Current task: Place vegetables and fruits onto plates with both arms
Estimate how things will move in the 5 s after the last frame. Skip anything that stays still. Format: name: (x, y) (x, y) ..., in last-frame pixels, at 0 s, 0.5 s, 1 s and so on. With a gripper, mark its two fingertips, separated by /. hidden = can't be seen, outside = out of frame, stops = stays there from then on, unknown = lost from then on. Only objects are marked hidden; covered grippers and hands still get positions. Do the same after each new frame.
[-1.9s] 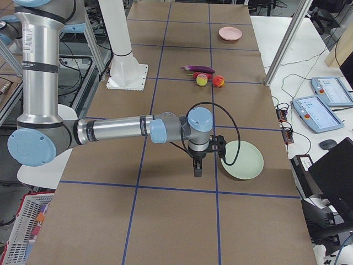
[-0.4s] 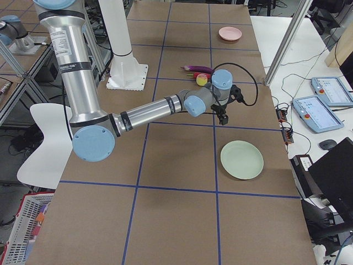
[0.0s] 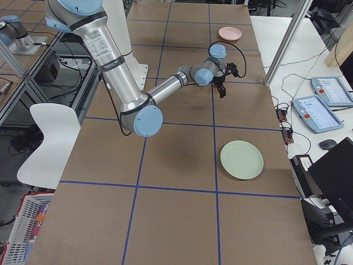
red pomegranate: hidden (218, 81) (218, 81) (218, 81) (225, 85) (236, 90) (249, 107) (244, 138) (235, 155) (229, 157) (229, 157)
robot's right gripper: (217, 87)/(222, 97) (219, 76)/(222, 85) (218, 73)/(221, 81) (217, 74)/(220, 82) (216, 78)/(219, 84) (227, 79)/(231, 85) (244, 104)/(251, 112) (239, 139)/(248, 149) (238, 142)/(247, 156) (235, 110)/(241, 123) (217, 80)/(220, 90)

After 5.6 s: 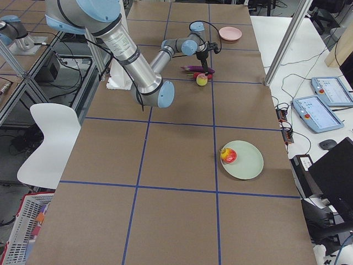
yellow peach: (202, 79) (202, 79) (204, 80) (209, 80) (218, 89) (240, 123) (247, 137) (250, 146) (252, 152) stops
robot's left gripper: outside/(190, 0) outside/(190, 0) outside/(190, 0) outside/(190, 0) outside/(191, 0) outside outside outside outside (213, 2)/(211, 6) (212, 28)/(210, 34)
robot's right gripper: (205, 68)/(207, 76) (203, 72)/(205, 79) (201, 74)/(204, 81) (202, 75)/(204, 82) (218, 80)/(222, 87) (239, 114)/(246, 123) (245, 141)/(253, 152) (248, 139)/(254, 154) (230, 144)/(234, 161) (206, 150)/(207, 168) (204, 150)/(205, 168)

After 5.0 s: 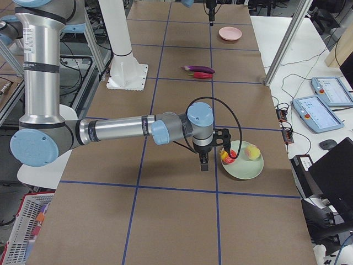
purple eggplant: (199, 69) (199, 69) (199, 69) (199, 69) (206, 62) (217, 51) (225, 41) (229, 35) (233, 30) stops
robot's left gripper: (211, 31)/(210, 36) (205, 53)/(205, 60) (200, 62)/(200, 69) (198, 66)/(198, 70) (198, 67)/(198, 71) (208, 59)/(207, 62) (229, 33)/(228, 35) (234, 24)/(232, 26) (233, 23)/(230, 29) (231, 26)/(231, 31) (216, 50)/(218, 55)

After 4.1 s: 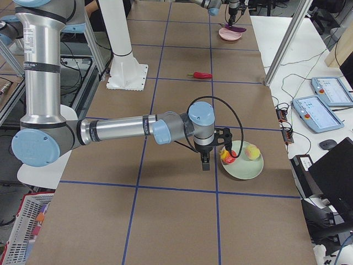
red chili pepper: (201, 76) (201, 76) (201, 76) (201, 76) (202, 75) (206, 72) (211, 65) (218, 51) (226, 38) (230, 31) (229, 34)
robot's left gripper: (233, 23)/(231, 29) (229, 29)/(229, 34) (212, 56)/(214, 61) (200, 70)/(202, 78) (198, 72)/(200, 79) (201, 74)/(201, 77) (214, 61)/(214, 63) (231, 34)/(230, 37) (232, 23)/(230, 26) (233, 19)/(229, 26) (230, 14)/(227, 21)

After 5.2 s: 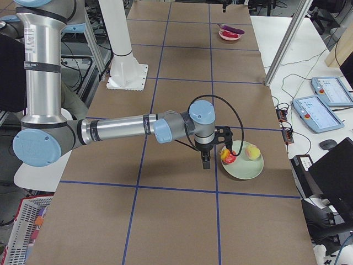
robot's left gripper: (225, 7)/(223, 13) outside outside stops

